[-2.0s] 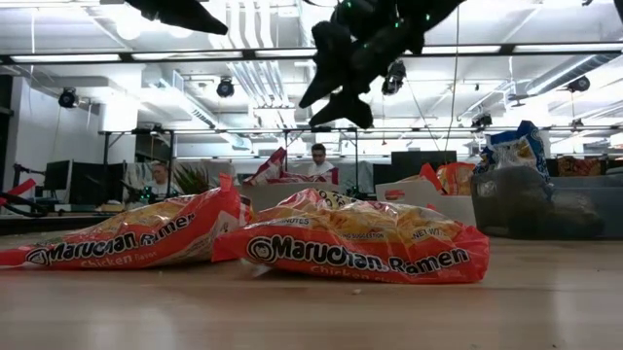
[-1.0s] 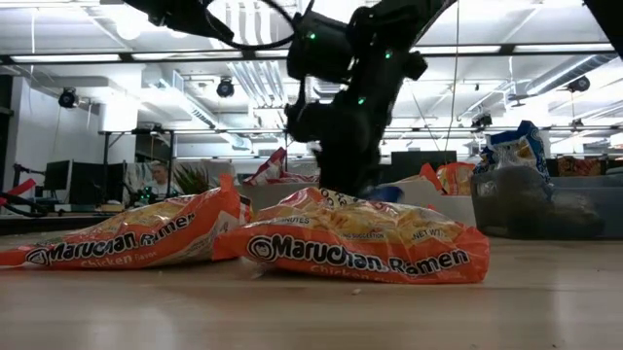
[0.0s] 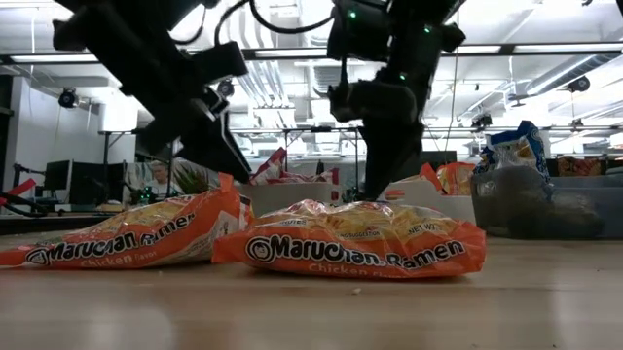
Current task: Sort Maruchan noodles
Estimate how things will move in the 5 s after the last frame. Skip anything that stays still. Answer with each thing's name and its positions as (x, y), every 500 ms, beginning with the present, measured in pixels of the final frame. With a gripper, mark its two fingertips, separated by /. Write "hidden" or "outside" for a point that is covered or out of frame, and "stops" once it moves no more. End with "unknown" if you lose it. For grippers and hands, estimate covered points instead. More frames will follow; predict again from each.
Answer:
blue ramen packet: hidden hidden hidden hidden hidden hidden hidden (323, 192) (364, 133) (405, 73) (481, 77)
robot's left gripper: (248, 172)/(248, 177) (259, 210)/(258, 215) (260, 210)/(260, 215) (260, 212)/(259, 216) (250, 223)/(250, 228) (247, 227)/(248, 231) (248, 226)/(249, 230) (250, 224)/(251, 228) (251, 180)/(251, 183) (254, 43)/(254, 43) outside
robot's right gripper: (368, 197)/(369, 198) (384, 220)/(386, 221) (385, 200)/(389, 204) (362, 204)/(386, 222) (326, 198)/(359, 223) (324, 210)/(358, 234) (278, 181)/(304, 223) (289, 197)/(295, 208) (309, 164)/(310, 165) (376, 52)/(377, 53) (477, 73)/(478, 74)

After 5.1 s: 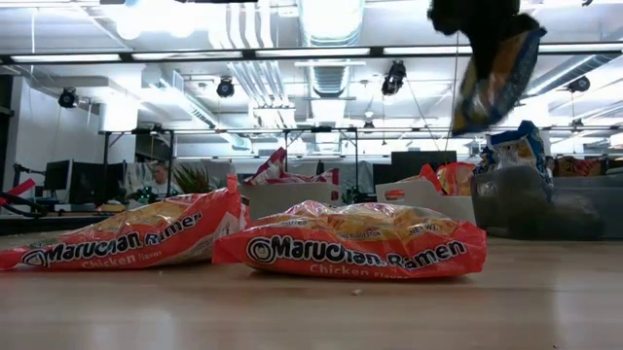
orange chicken ramen packet: (352, 241) (352, 241) (352, 241) (352, 241) (352, 241) (352, 241) (352, 241) (352, 241) (352, 241) (348, 242) (339, 242)
blue ramen packet: (497, 81) (521, 92) (547, 122) (573, 151) (594, 175) (596, 176) (593, 180) (592, 182) stops
blue ramen packet: (518, 163) (518, 163) (524, 163) (530, 163) (532, 165) (521, 173) (516, 171) stops
dark translucent plastic bin: (553, 204) (553, 204) (558, 205) (563, 206) (566, 206) (560, 206) (555, 206) stops
robot's left gripper: outside (257, 3)/(258, 4) (259, 6)/(260, 7) (259, 6)/(260, 7) (259, 6)/(260, 7) (259, 6)/(260, 7) (259, 7)/(260, 8) (257, 14)/(258, 15) (254, 57)/(254, 54) (262, 119)/(262, 117) (282, 96)/(282, 92)
robot's right gripper: (484, 79)/(485, 79) (507, 87)/(508, 88) (536, 94)/(537, 94) (610, 144)/(611, 144) outside (556, 192)/(558, 191) (578, 175)/(588, 172) (484, 139)/(495, 144) (401, 81)/(403, 96) (389, 178)/(385, 183) (363, 228)/(363, 229)

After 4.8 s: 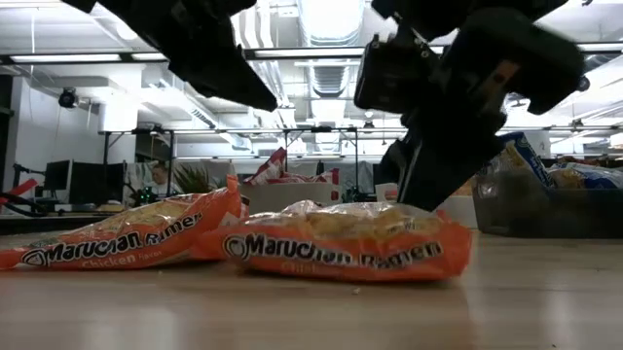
orange chicken ramen packet: (336, 244) (343, 239) (343, 239) (335, 235) (327, 230) (327, 230) (327, 230) (328, 230) (332, 228) (325, 220) (323, 217)
robot's left gripper: (275, 107)/(274, 103) (283, 97)/(282, 93) (323, 152)/(322, 147) (341, 227)/(339, 220) (305, 199)/(304, 199) (271, 201)/(268, 202) (253, 220)/(249, 222) (254, 239)/(251, 241) (259, 248)/(256, 250) (264, 245)/(261, 247) (265, 226)/(262, 228)
robot's right gripper: (396, 227)/(394, 229) (345, 221)/(346, 221) (365, 175)/(366, 176) (401, 116)/(400, 118) (385, 149)/(386, 151) (372, 182)/(380, 189) (351, 210)/(380, 227) (327, 206)/(360, 229) (316, 200)/(346, 231) (293, 199)/(315, 233) (301, 195)/(309, 208)

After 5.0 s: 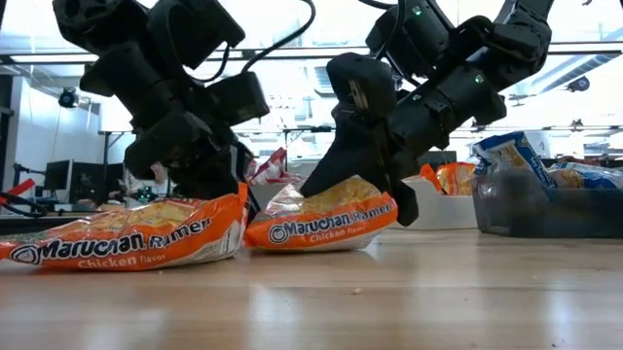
orange chicken ramen packet: (323, 217) (327, 200) (356, 148) (402, 155) (449, 161) (443, 181) (443, 189) stops
orange chicken ramen packet: (127, 235) (127, 235) (127, 235) (127, 235) (127, 235) (127, 235) (127, 235) (127, 235) (125, 235) (120, 236) (218, 232)
robot's left gripper: (265, 226)/(262, 228) (262, 177)/(258, 177) (255, 43)/(254, 42) (249, 26)/(249, 25) (251, 31)/(251, 31) (251, 31)/(251, 31) (251, 32)/(252, 32) (245, 49)/(246, 47) (237, 110)/(234, 104) (177, 217)/(161, 208) (245, 209)/(242, 212)
robot's right gripper: (301, 195)/(309, 208) (302, 192)/(304, 195) (340, 110)/(341, 112) (392, 100)/(392, 100) (438, 158)/(439, 158) (428, 190)/(428, 189) (426, 192)/(430, 191) (407, 124)/(414, 126) (391, 63)/(391, 77) (417, 78)/(412, 101) (403, 74)/(402, 98)

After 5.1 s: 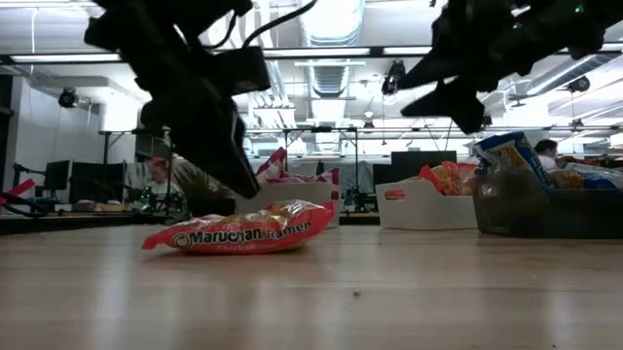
orange chicken ramen packet: (243, 230) (240, 230) (242, 229) (237, 227) (240, 218) (305, 158) (360, 144) (409, 160) (413, 168) (418, 175) (417, 187)
robot's left gripper: (255, 193)/(252, 196) (190, 221)/(165, 226) (190, 233)/(170, 240) (192, 232)/(174, 239) (193, 225)/(175, 232) (221, 124)/(215, 125) (231, 84)/(233, 84) stops
robot's right gripper: (398, 84)/(400, 108) (349, 127)/(359, 153) (292, 196)/(309, 220) (243, 215)/(262, 235) (260, 214)/(262, 216) (310, 146)/(311, 148) (377, 94)/(377, 95) (410, 138)/(410, 138) (420, 165)/(420, 165) (429, 148)/(432, 145) (410, 156)/(412, 156)

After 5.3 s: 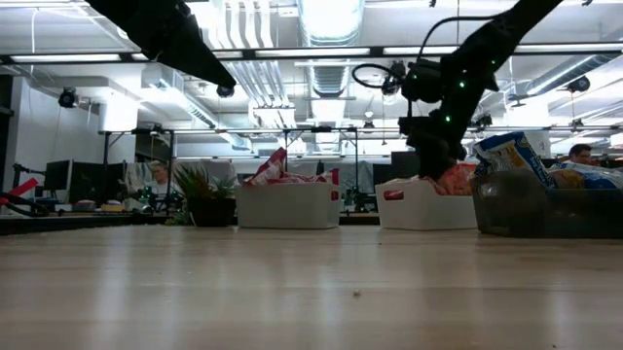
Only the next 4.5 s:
blue ramen packet: hidden hidden hidden hidden hidden (216, 225) (325, 222) (327, 222) (329, 221) (321, 214)
robot's left gripper: (233, 84)/(234, 84) (233, 84)/(234, 83) (189, 126)/(183, 115) outside outside (203, 147)/(200, 150) (274, 168)/(272, 172) (279, 213)/(278, 216) (275, 229)/(275, 232) (275, 230)/(275, 233)
robot's right gripper: (419, 189)/(419, 189) (412, 168)/(412, 168) (399, 120)/(399, 120) (387, 69)/(387, 69) (386, 103)/(386, 103) (368, 94)/(368, 94) (357, 134)/(370, 150) (327, 188)/(355, 207) (310, 215)/(341, 229) (294, 206)/(310, 220)

